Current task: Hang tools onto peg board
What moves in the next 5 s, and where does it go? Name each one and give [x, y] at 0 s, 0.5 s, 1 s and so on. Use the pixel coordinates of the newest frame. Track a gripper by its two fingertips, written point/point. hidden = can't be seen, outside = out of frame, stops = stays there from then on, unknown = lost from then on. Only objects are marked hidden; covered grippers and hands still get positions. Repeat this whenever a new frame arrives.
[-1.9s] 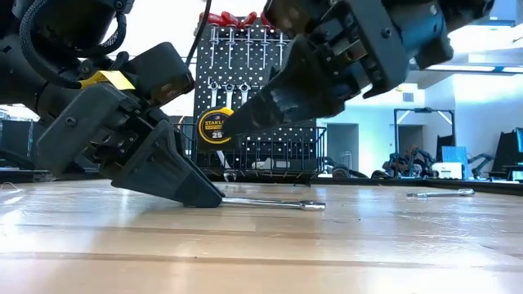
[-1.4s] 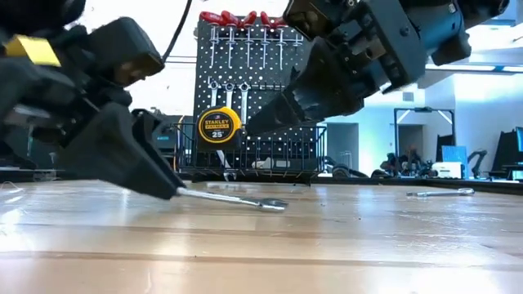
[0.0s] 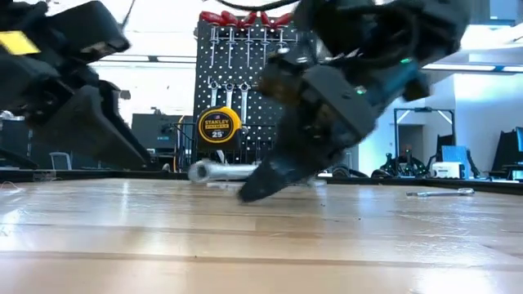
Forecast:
silver combination wrench: [255, 174] [283, 46] [284, 65] [282, 76] [273, 80] [268, 88] [273, 93] [278, 99] [279, 101] [261, 103] [255, 104]
robot's left gripper: [150, 159]/[145, 164] [157, 137]/[155, 140] [158, 138]/[156, 141] [160, 135]/[159, 139] [160, 134]/[160, 138] [158, 138]/[157, 142] stops
robot's right gripper: [241, 194]/[241, 194] [260, 50]/[260, 51] [258, 56]/[258, 56] [260, 72]/[260, 72] [238, 79]/[238, 79] [244, 81]/[245, 82] [250, 88]/[251, 89] [253, 91]/[253, 92] [255, 98]/[255, 99] [249, 99]/[257, 111] [243, 104]/[253, 118]

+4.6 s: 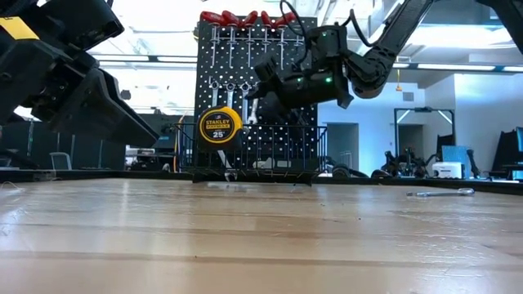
silver combination wrench: [440, 194] [440, 194] [440, 194] [440, 194] [437, 194] [419, 194] [367, 197] [340, 199] [327, 198] stops
robot's left gripper: [158, 138]/[156, 142] [158, 139]/[155, 143] [158, 139]/[156, 142] [155, 140]/[153, 143] [161, 138]/[160, 140] [163, 137]/[163, 138] [163, 136]/[163, 138] [161, 137]/[160, 139] [170, 124]/[169, 124] [224, 95]/[226, 95] [296, 144]/[304, 142]
robot's right gripper: [246, 97]/[254, 111] [244, 105]/[254, 118] [279, 99]/[289, 104] [370, 58]/[359, 65] [429, 168]/[421, 166] [413, 194]/[410, 194] [334, 203]/[323, 198] [353, 185]/[336, 180] [326, 238]/[321, 236] [302, 184]/[301, 184] [334, 84]/[328, 89]

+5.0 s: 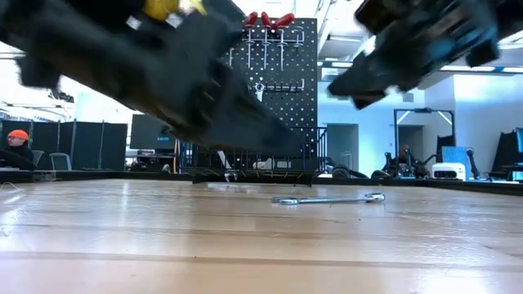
silver combination wrench: [328, 199] [328, 199] [328, 199] [346, 197] [319, 196] [322, 197] [323, 197] [321, 197] [317, 197] [317, 195] [325, 191]
robot's left gripper: [296, 144]/[304, 142] [356, 164]/[379, 169] [371, 185]/[384, 187] [378, 235]/[385, 239] [391, 161]/[391, 161] [382, 136]/[383, 137] [360, 192]/[360, 206] [337, 218]/[333, 228] [319, 230]/[314, 234] [320, 229]/[318, 230] [340, 206]/[340, 206]
robot's right gripper: [334, 84]/[328, 89] outside outside outside outside [436, 53]/[425, 59] [461, 8]/[446, 17] [461, 11]/[445, 19] [462, 5]/[446, 14] [462, 2]/[447, 12] outside/[480, 4]

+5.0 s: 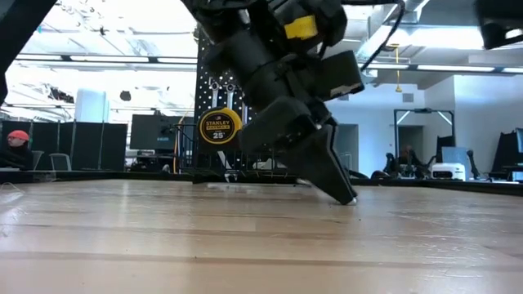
silver combination wrench: [325, 191] [327, 192] [328, 193] [330, 194] [325, 196] [326, 198] [328, 199] [329, 200] [329, 200] [335, 201] [344, 201]
robot's left gripper: [340, 206]/[340, 206] [381, 161]/[381, 161] [354, 180]/[350, 185] [369, 182]/[368, 183] [366, 192]/[366, 192] [341, 185]/[341, 185] [328, 221]/[328, 221] [325, 229]/[325, 229] [321, 232]/[321, 232] [322, 189]/[322, 189] [320, 168]/[320, 168]
robot's right gripper: outside/[480, 4] [513, 2]/[490, 13] [509, 2]/[486, 13] [505, 4]/[483, 14] [504, 4]/[482, 15] [504, 4]/[482, 15] [396, 105]/[385, 107] [353, 171]/[323, 165] [364, 234]/[344, 228] [353, 230]/[353, 230] [330, 142]/[328, 142]

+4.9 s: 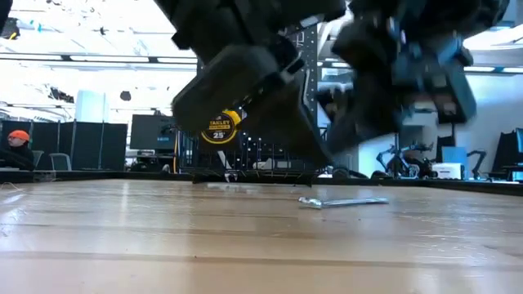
silver combination wrench: [343, 202] [347, 200] [350, 198] [354, 197] [356, 196] [368, 196] [384, 205] [390, 210] [383, 210] [379, 210] [371, 198]
robot's left gripper: [329, 156]/[329, 156] [312, 191]/[312, 191] [302, 203]/[302, 203] [303, 204]/[303, 204] [305, 203]/[305, 203] [306, 198]/[306, 198] [305, 190]/[305, 190] [308, 184]/[308, 184] [325, 203]/[325, 203] [324, 184]/[324, 184] [311, 191]/[311, 191]
robot's right gripper: [324, 156]/[323, 156] [365, 108]/[362, 109] [422, 169]/[419, 169] [399, 161]/[390, 164] [399, 165]/[384, 207] [444, 180]/[412, 227] [452, 200]/[424, 240] [438, 207]/[417, 237] [438, 197]/[413, 227] [484, 210]/[445, 240] [480, 209]/[442, 239]

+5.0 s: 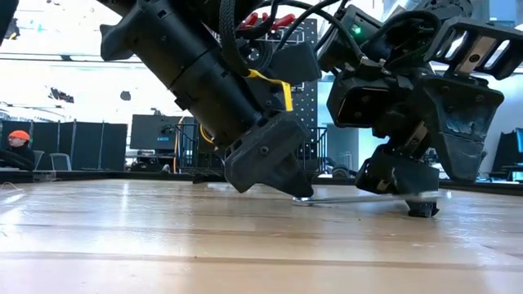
silver combination wrench: [371, 198] [366, 199] [371, 199] [376, 200] [362, 202] [349, 203] [342, 201] [346, 205] [363, 205] [373, 200] [373, 198]
robot's left gripper: [311, 191]/[311, 191] [308, 194]/[308, 194] [310, 214]/[310, 214] [304, 227]/[304, 227] [303, 228]/[303, 228] [307, 227]/[307, 227] [286, 236]/[286, 236] stops
robot's right gripper: [480, 209]/[442, 239] [440, 194]/[413, 235] [407, 188]/[394, 231] [419, 204]/[416, 247] [381, 244]/[391, 274] [361, 266]/[361, 267] [369, 200]/[366, 204] [321, 154]/[319, 159] [378, 241]/[378, 241] [402, 169]/[401, 169] [409, 168]/[405, 202]

